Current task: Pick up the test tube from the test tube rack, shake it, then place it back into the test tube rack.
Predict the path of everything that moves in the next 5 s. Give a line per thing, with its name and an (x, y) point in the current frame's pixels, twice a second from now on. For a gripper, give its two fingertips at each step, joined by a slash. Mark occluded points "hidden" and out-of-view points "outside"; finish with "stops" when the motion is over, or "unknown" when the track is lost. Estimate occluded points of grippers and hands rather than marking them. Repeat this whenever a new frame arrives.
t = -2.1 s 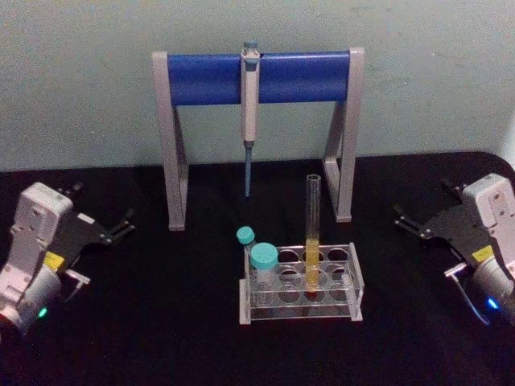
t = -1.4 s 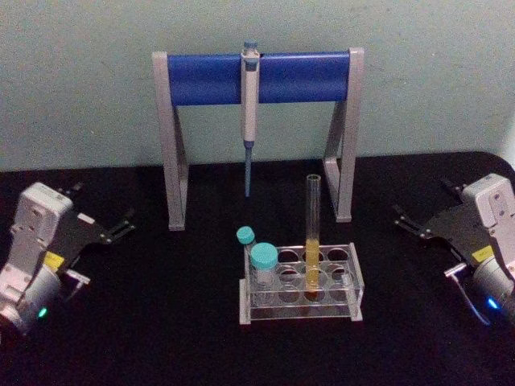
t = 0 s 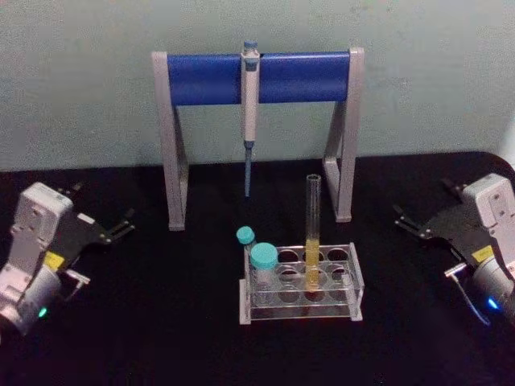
robot's right gripper: (400, 206)/(445, 181) (400, 206)/(445, 181) (400, 206)/(445, 181) (398, 211)/(443, 185) (381, 231)/(424, 205) (349, 238)/(383, 212) (314, 238)/(343, 210) (295, 227)/(322, 200) (292, 227)/(320, 200) (296, 222)/(315, 203) (304, 216)/(311, 210)

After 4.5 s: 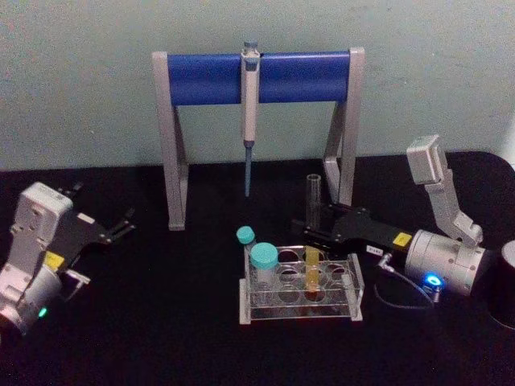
glass test tube with yellow liquid: (312, 237) (312, 237) (312, 236) (315, 219) (318, 197) (317, 179) (330, 191) (344, 203) (320, 185) (322, 168) (338, 176)
robot's right gripper: (296, 222)/(315, 203) (304, 216)/(311, 210) (304, 216)/(311, 210) (305, 213)/(312, 206) (316, 184)/(323, 176) (311, 163)/(319, 155) (330, 161)/(338, 153) (336, 189)/(344, 180) (306, 177)/(313, 168) (318, 152)/(327, 145) (333, 155)/(342, 148)

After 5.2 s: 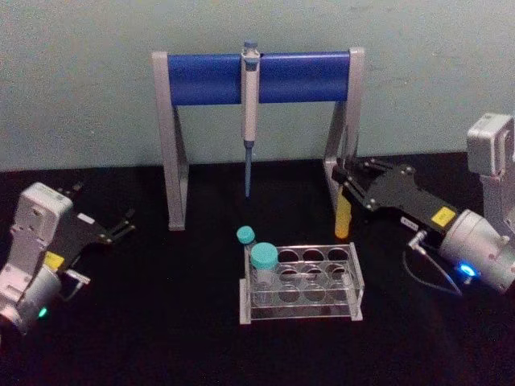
glass test tube with yellow liquid: (347, 180) (317, 200) (314, 172) (328, 163) (326, 184) (314, 200) (310, 172) (320, 160) (323, 160) (323, 161) (322, 166)
robot's right gripper: (340, 168)/(349, 160) (312, 192)/(320, 184) (306, 153)/(314, 146) (323, 146)/(333, 140) (338, 167)/(347, 159) (304, 186)/(312, 178) (301, 151)/(310, 144) (318, 143)/(327, 137) stops

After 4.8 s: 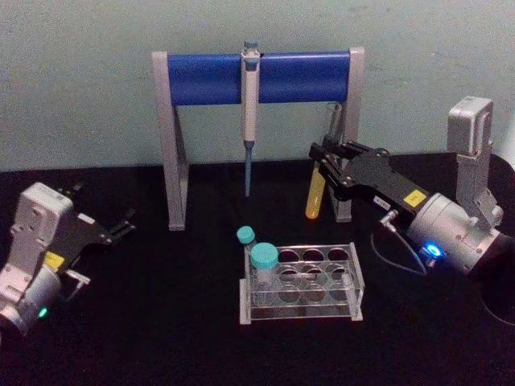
glass test tube with yellow liquid: (323, 161) (322, 175) (320, 189) (319, 201) (317, 212) (316, 224) (316, 230) (315, 233) (313, 237) stops
robot's right gripper: (318, 144)/(327, 137) (316, 159)/(325, 152) (316, 178)/(325, 171) (313, 185)/(322, 178) (311, 197)/(319, 190) (310, 208)/(318, 201) (310, 216)/(318, 209) (307, 220)/(316, 214) (307, 221)/(315, 215) (304, 222)/(317, 213) (295, 228)/(324, 206)

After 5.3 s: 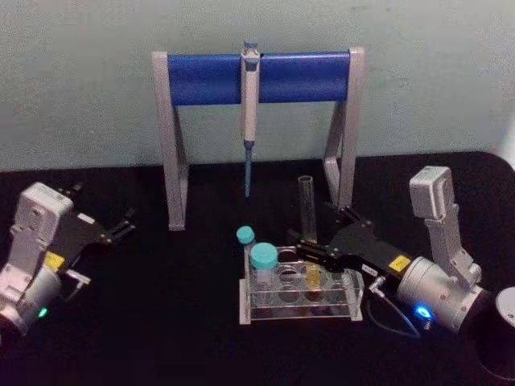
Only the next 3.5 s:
robot's right gripper: (293, 231)/(328, 204) (320, 231)/(358, 203) (385, 222)/(433, 206) (381, 243)/(428, 228) (371, 252)/(416, 236) stops

